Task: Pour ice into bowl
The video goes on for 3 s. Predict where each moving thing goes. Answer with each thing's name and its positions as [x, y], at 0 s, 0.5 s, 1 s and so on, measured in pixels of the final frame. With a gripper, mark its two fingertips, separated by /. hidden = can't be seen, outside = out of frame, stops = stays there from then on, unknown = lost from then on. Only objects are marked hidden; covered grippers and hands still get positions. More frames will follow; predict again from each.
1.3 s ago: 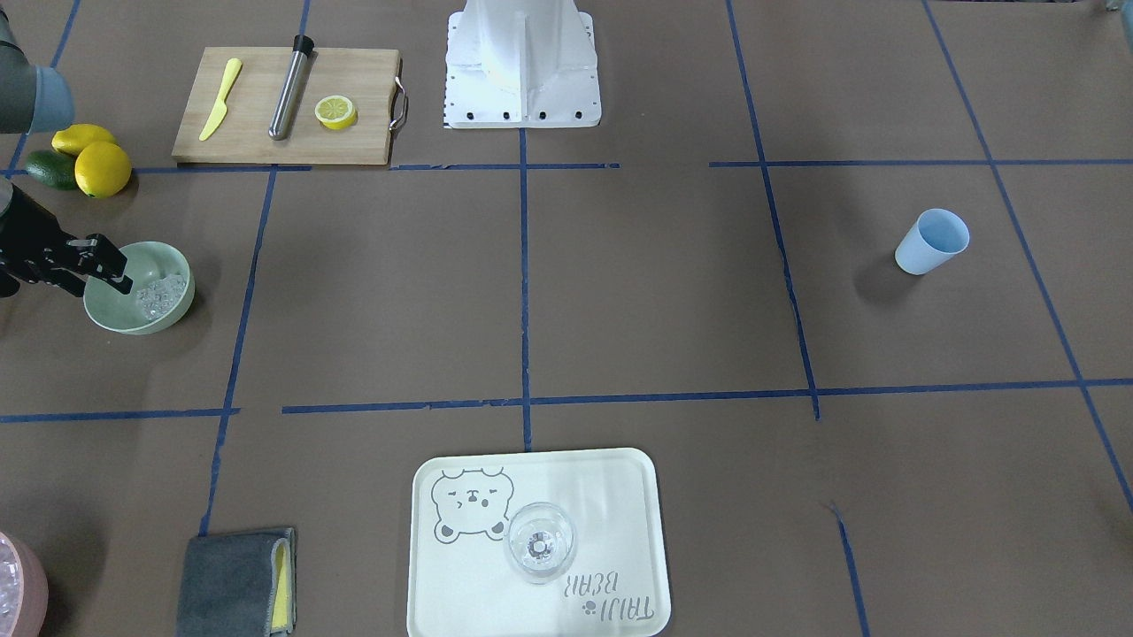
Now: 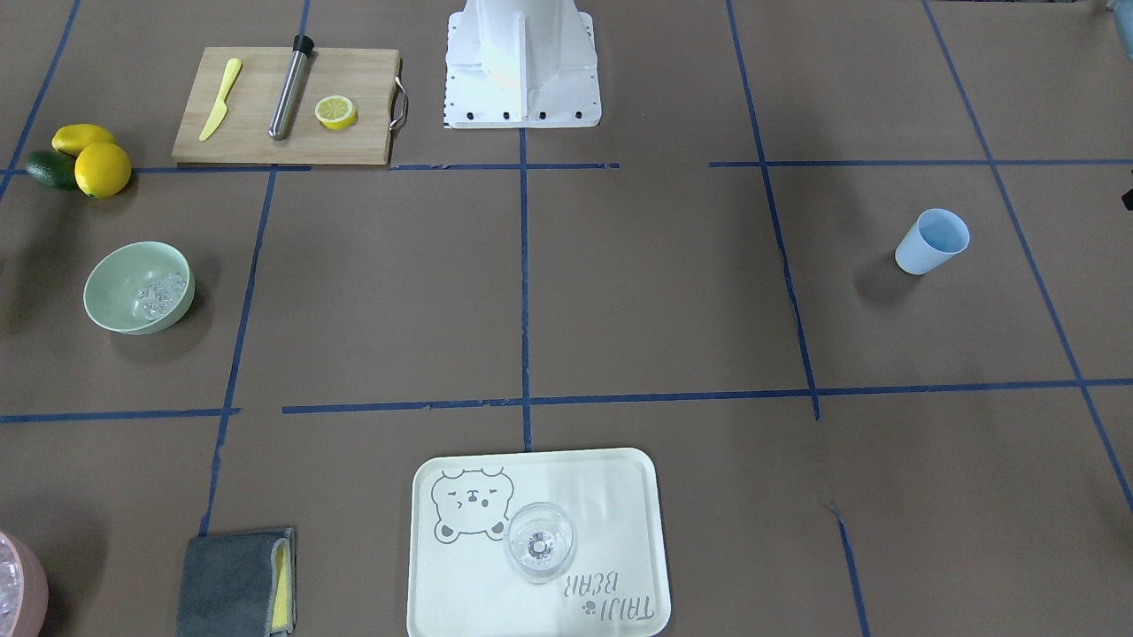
robot's left gripper: outside/[1129, 204] outside/[1127, 212] outside/[1128, 218] outside/[1131, 216] outside stops

